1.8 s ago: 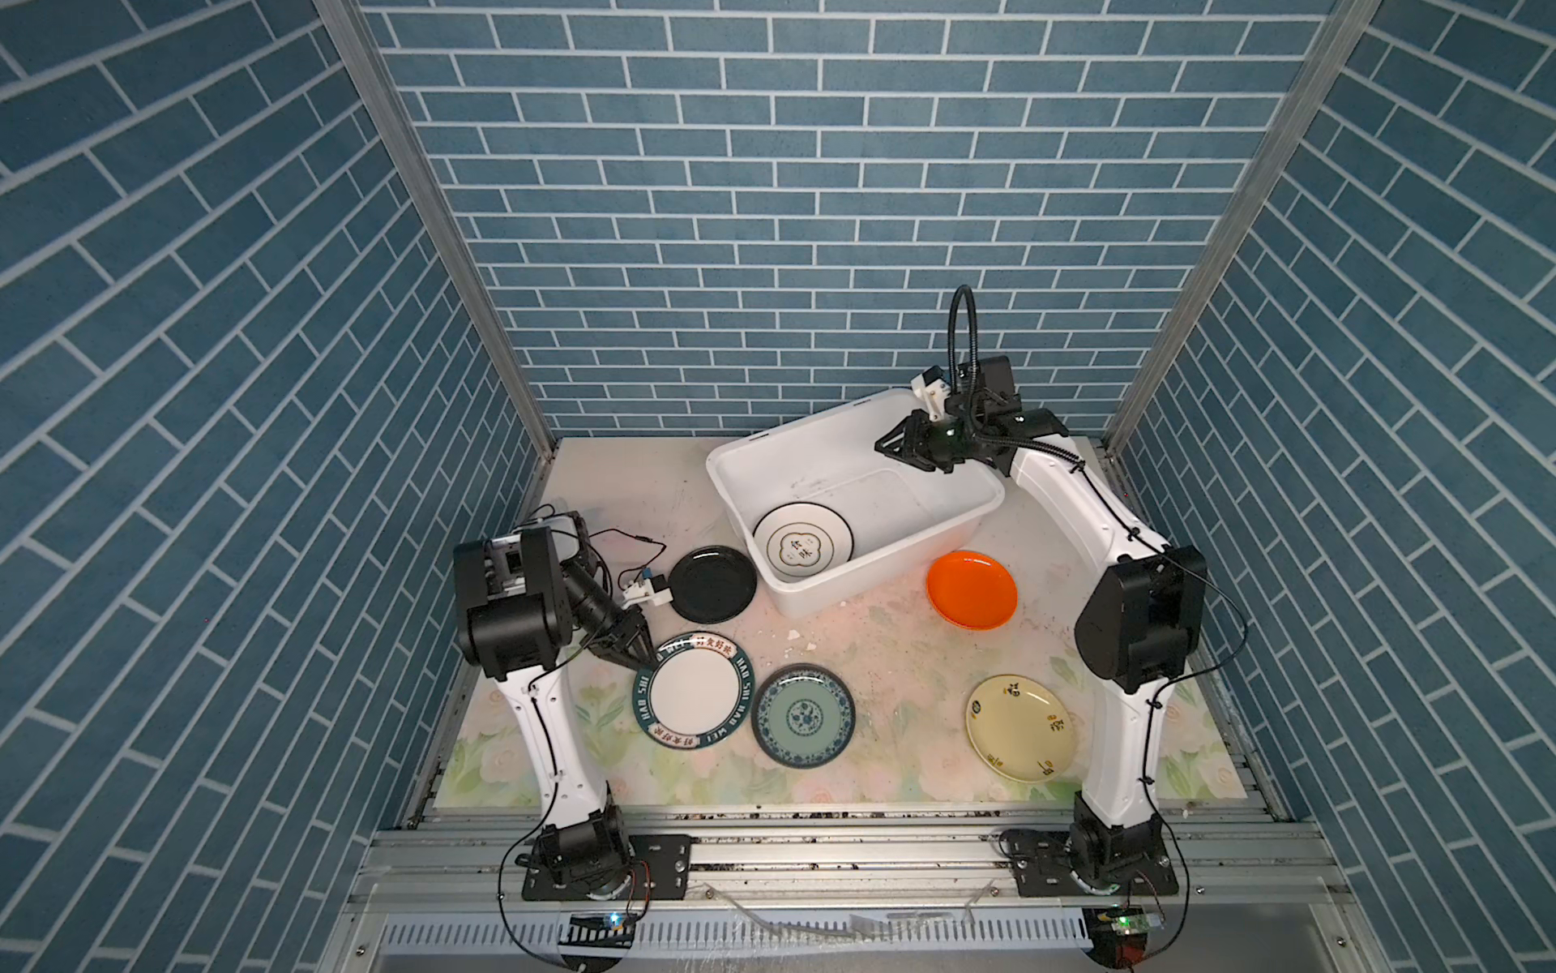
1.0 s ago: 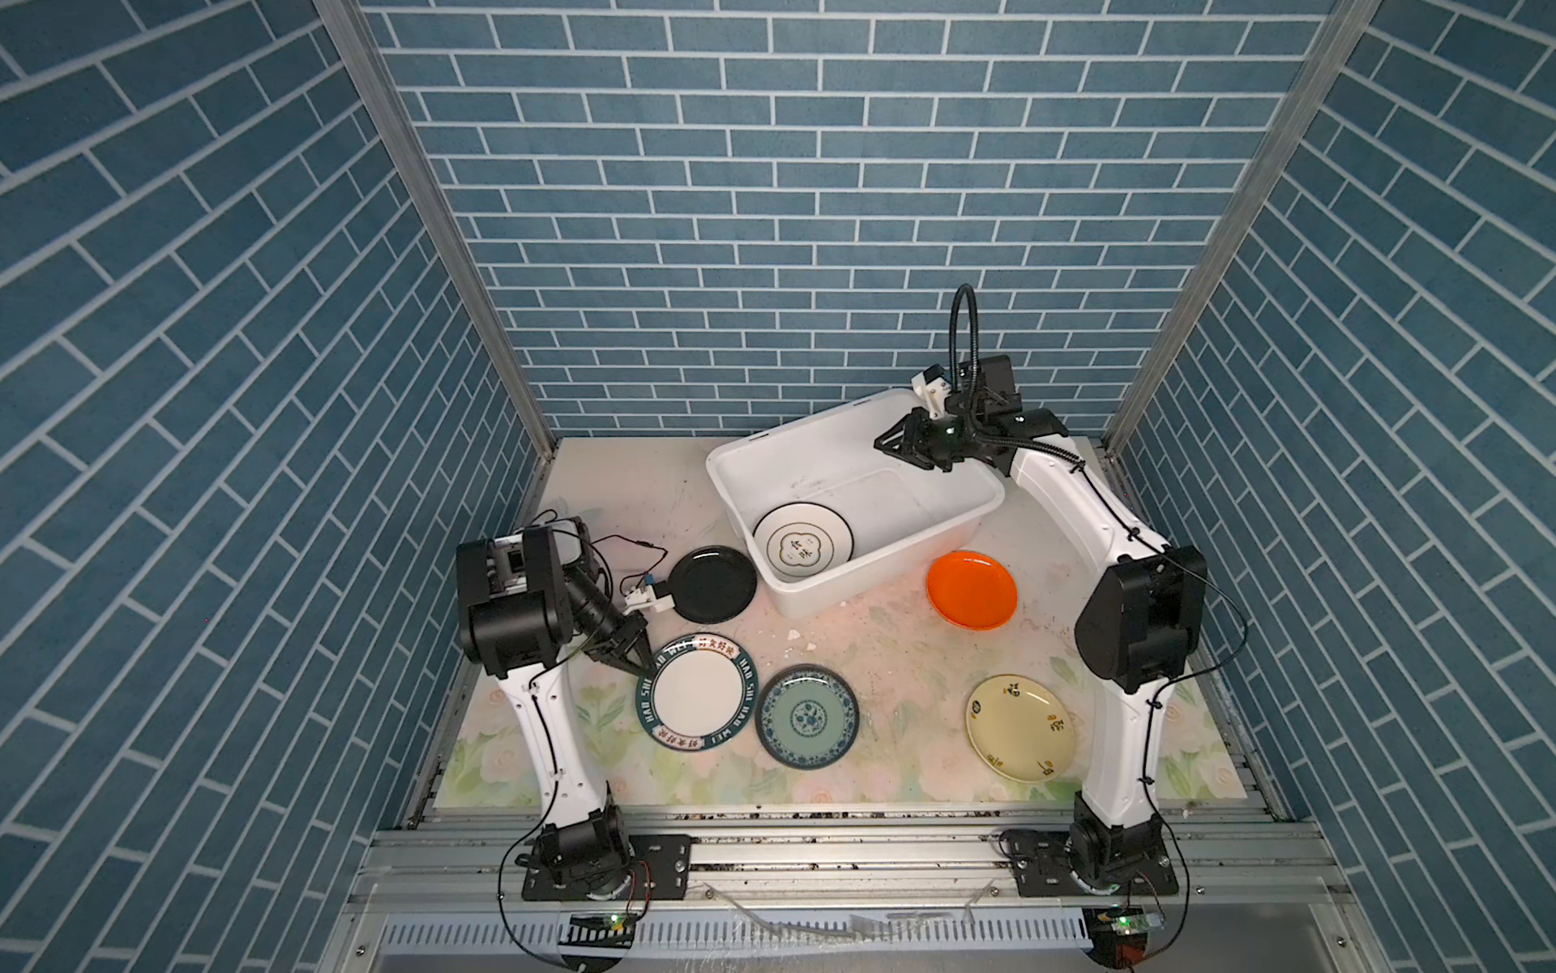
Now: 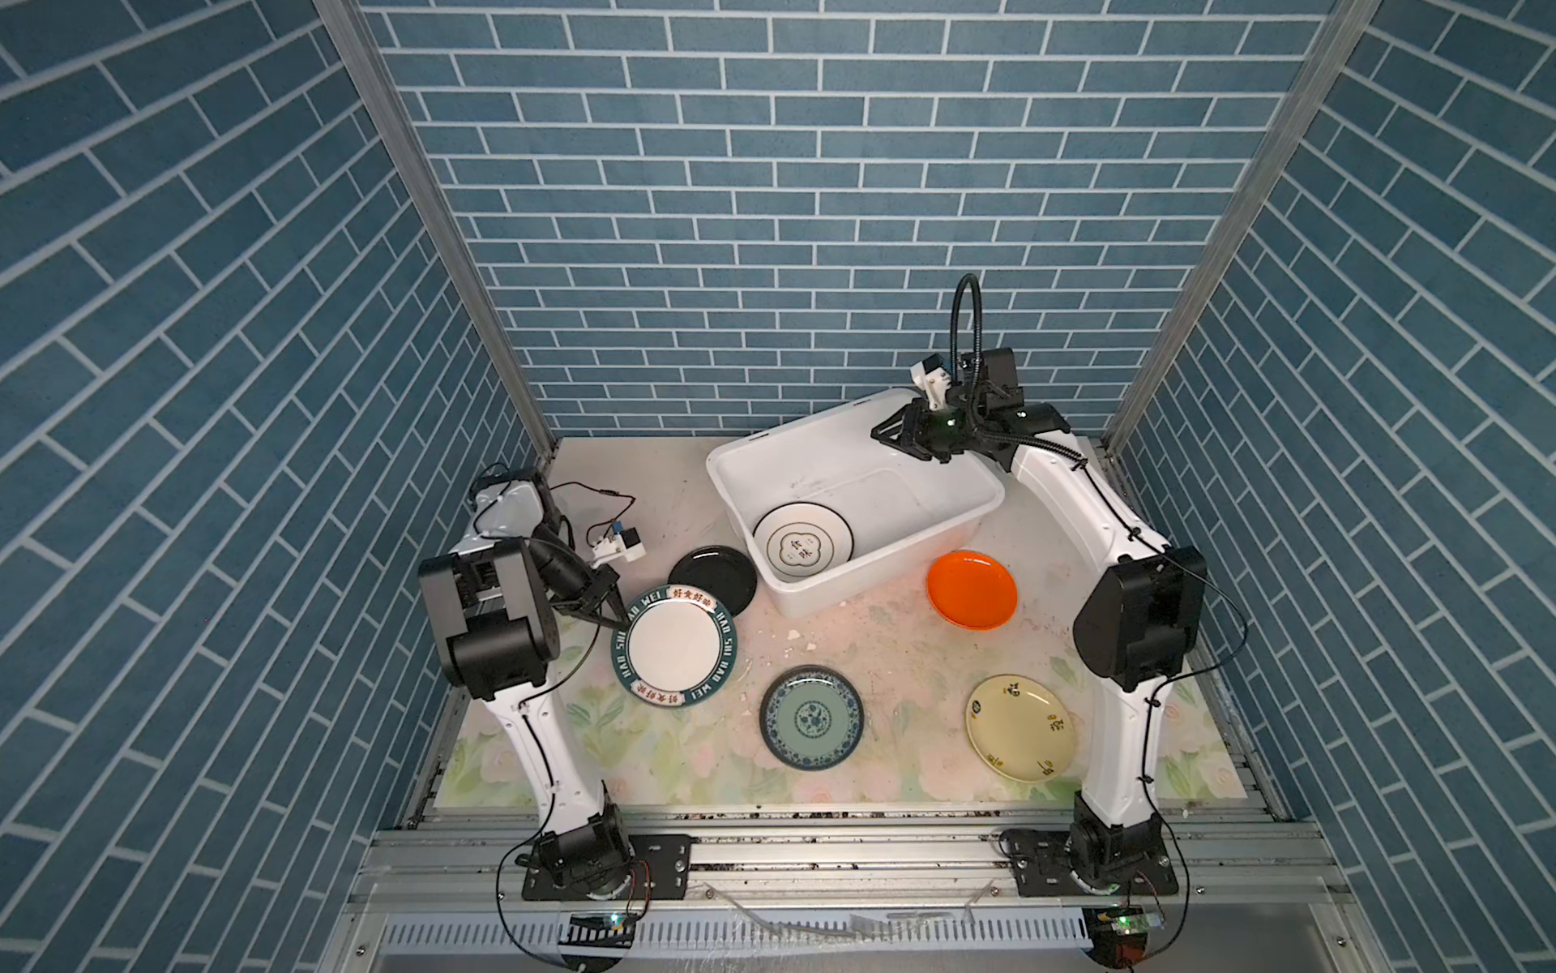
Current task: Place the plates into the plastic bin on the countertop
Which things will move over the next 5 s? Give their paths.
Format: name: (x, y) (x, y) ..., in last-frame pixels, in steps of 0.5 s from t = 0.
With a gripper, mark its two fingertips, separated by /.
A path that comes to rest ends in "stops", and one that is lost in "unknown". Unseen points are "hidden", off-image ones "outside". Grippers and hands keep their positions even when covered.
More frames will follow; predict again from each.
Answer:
white plate with green lettered rim: (673, 645) (656, 599) (644, 528) (659, 487) (668, 439) (725, 426) (770, 437) (778, 446) (781, 449) (785, 444) (804, 441)
robot's left gripper: (626, 629)/(628, 629) (606, 591)/(608, 592) (591, 512)/(593, 513) (608, 472)/(611, 474) (614, 437)/(617, 437) (671, 423)/(674, 423) (720, 437)/(722, 437) (726, 443)/(729, 443) (726, 448)/(735, 448) (722, 447)/(744, 447) (707, 445)/(741, 449)
robot's right gripper: (871, 433)/(878, 437) (870, 434)/(877, 438) (867, 436)/(874, 440) (867, 434)/(874, 438) (860, 418)/(867, 422) (848, 418)/(855, 423) (828, 423)/(835, 428) (826, 434)/(829, 436) (828, 432)/(829, 433) (832, 425)/(834, 425) (852, 424)/(853, 424)

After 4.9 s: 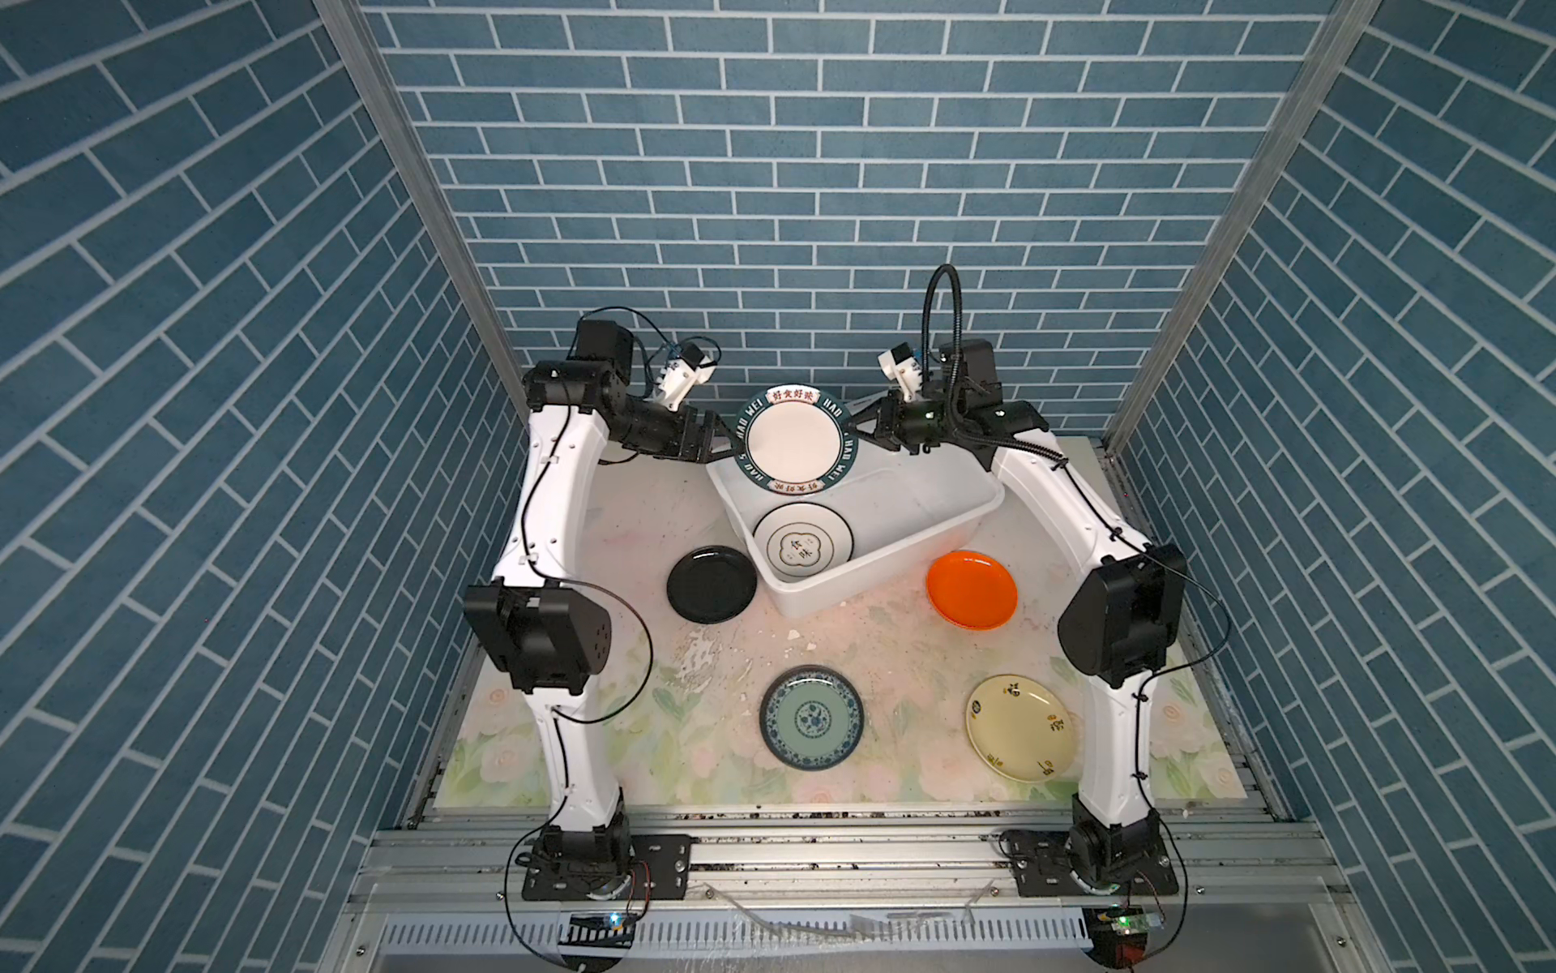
white plate with green lettered rim: (793, 440) (851, 445) (834, 486) (825, 509) (820, 525) (821, 529) stops
robot's left gripper: (710, 446)/(743, 448) (686, 440)/(726, 452) stops
robot's right gripper: (844, 425)/(845, 425) (897, 433)/(897, 434) (878, 469)/(880, 470) (863, 497)/(864, 498) (857, 504)/(859, 504) (857, 513)/(858, 514) stops

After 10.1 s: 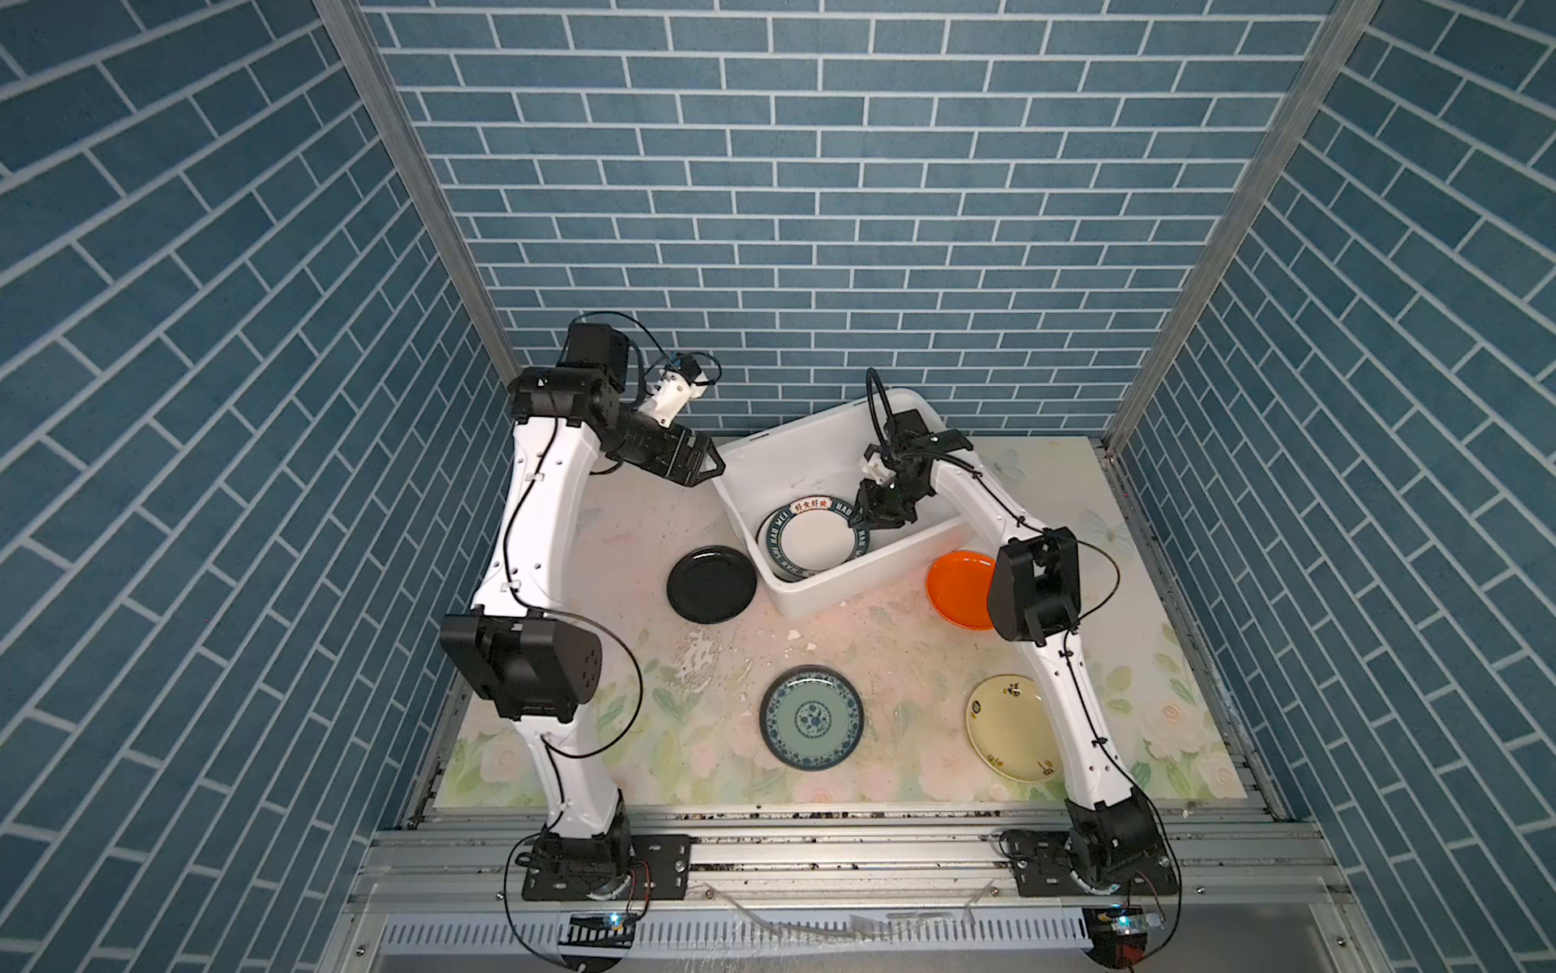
robot's left gripper: (679, 453)/(722, 469) (680, 453)/(722, 470) (680, 453)/(723, 470) (663, 441)/(713, 463) (614, 444)/(671, 466) (649, 411)/(702, 439) (736, 428)/(778, 465) (763, 442)/(802, 474) (768, 454)/(806, 488) stops
robot's right gripper: (848, 525)/(862, 527) (841, 527)/(854, 530) (840, 527)/(853, 530) (841, 521)/(855, 523) (855, 464)/(870, 465) (954, 425)/(970, 431) (1037, 527)/(1051, 542) (1016, 579)/(1028, 594) (1008, 595)/(1019, 608) (1003, 598)/(1010, 607) (1001, 599)/(1005, 604)

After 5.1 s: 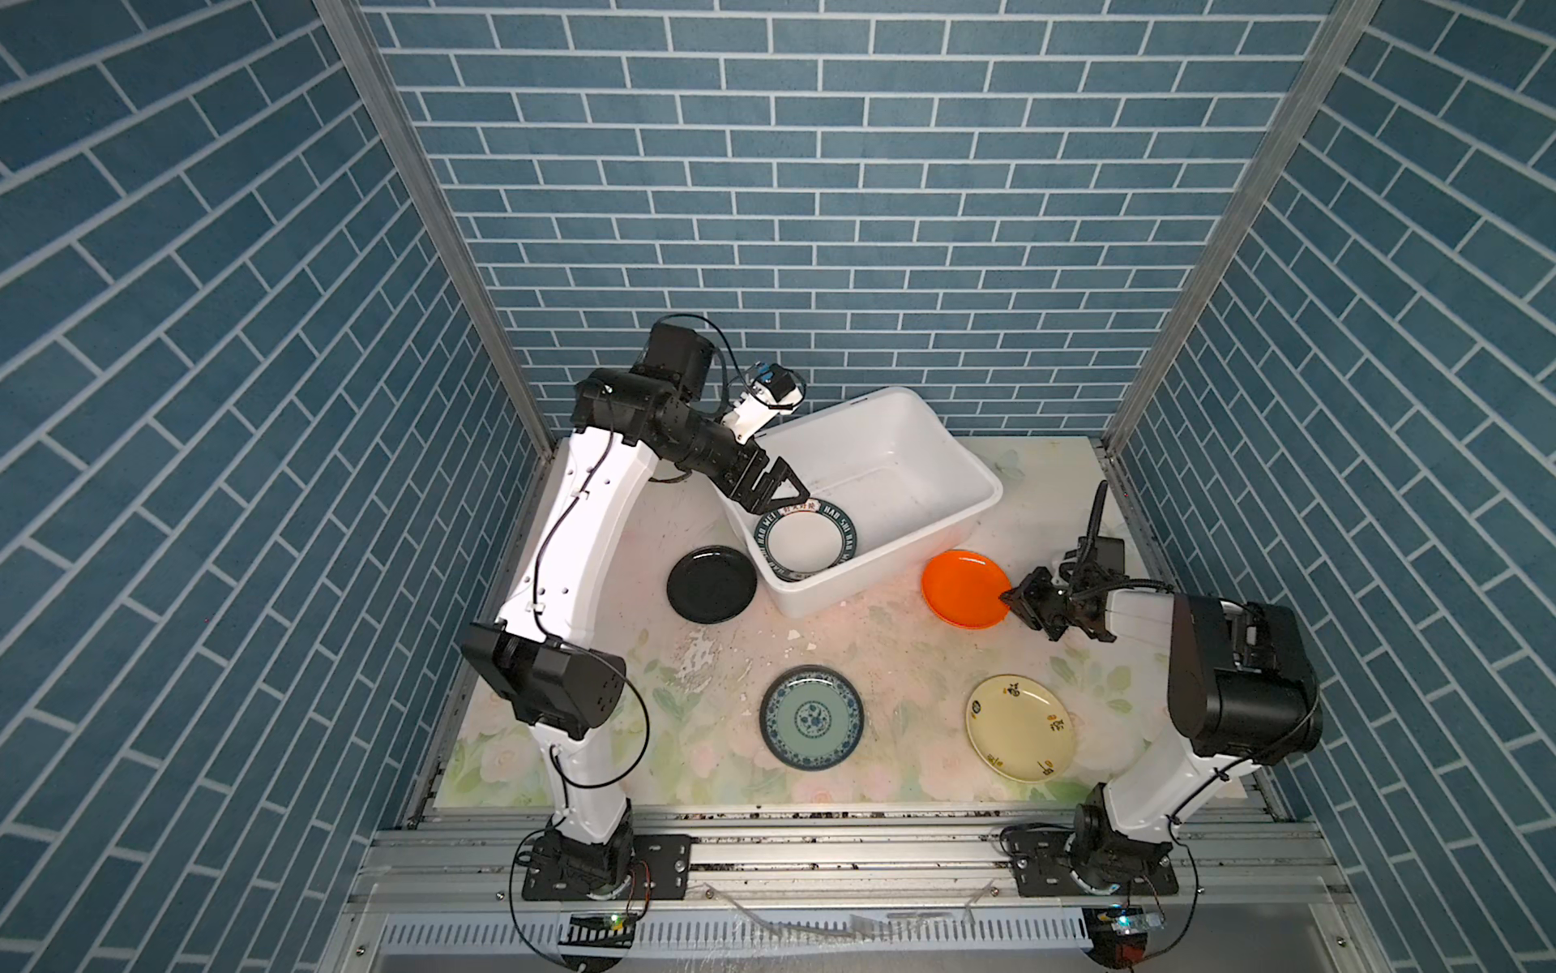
orange plate: (965, 589) (968, 589) (977, 593) (994, 572) (988, 522) (946, 466) (903, 446) (881, 456) (879, 466) (873, 473) (867, 478)
robot's left gripper: (767, 463)/(805, 498) (764, 466)/(803, 501) (760, 464)/(799, 501) (754, 463)/(795, 500) (743, 458)/(786, 498) (725, 456)/(771, 499) (714, 455)/(762, 498) stops
robot's right gripper: (1001, 598)/(1005, 604) (1002, 608)/(1003, 610) (1013, 615)/(1014, 616) (1035, 590)/(1036, 592) (1050, 550)/(1052, 552) (989, 473)/(991, 475) (936, 443)/(938, 444) (913, 461)/(915, 461) (910, 466)/(912, 467) (905, 472)/(907, 473) (901, 479)/(902, 479)

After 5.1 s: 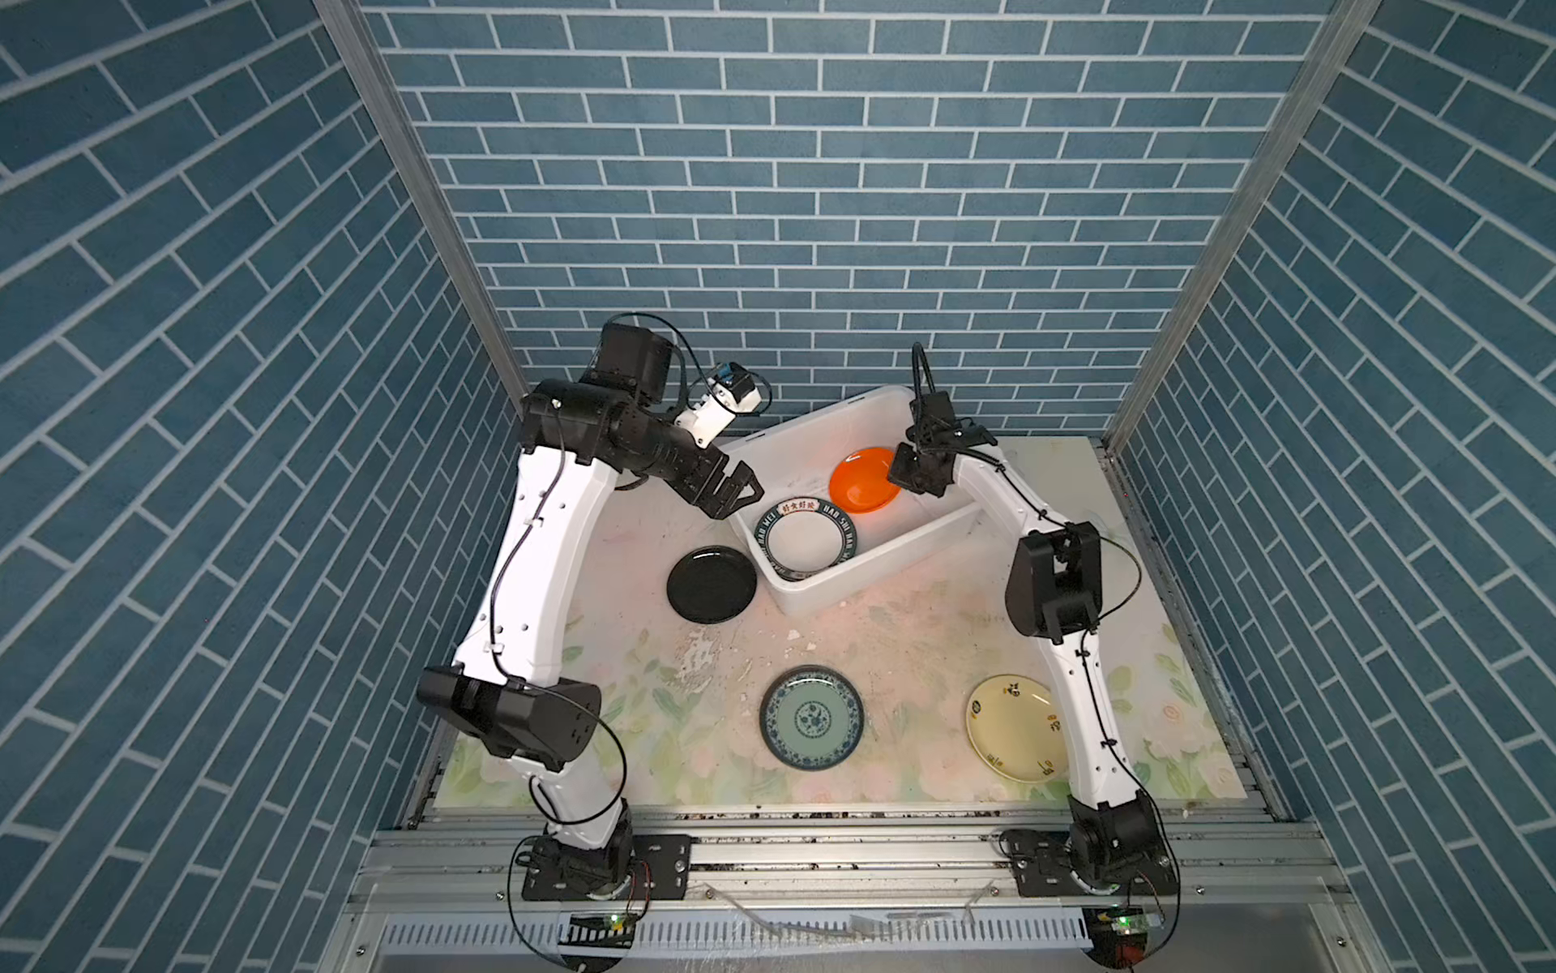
robot's right gripper: (901, 479)/(902, 479) (902, 479)/(903, 480) (904, 480)/(906, 481) (914, 479)/(918, 481) (912, 483)/(918, 486) (911, 482)/(919, 487) (916, 457)/(923, 462) (958, 422)/(968, 428) (973, 470)/(982, 476) (947, 581)/(957, 588) (902, 693)/(916, 699)

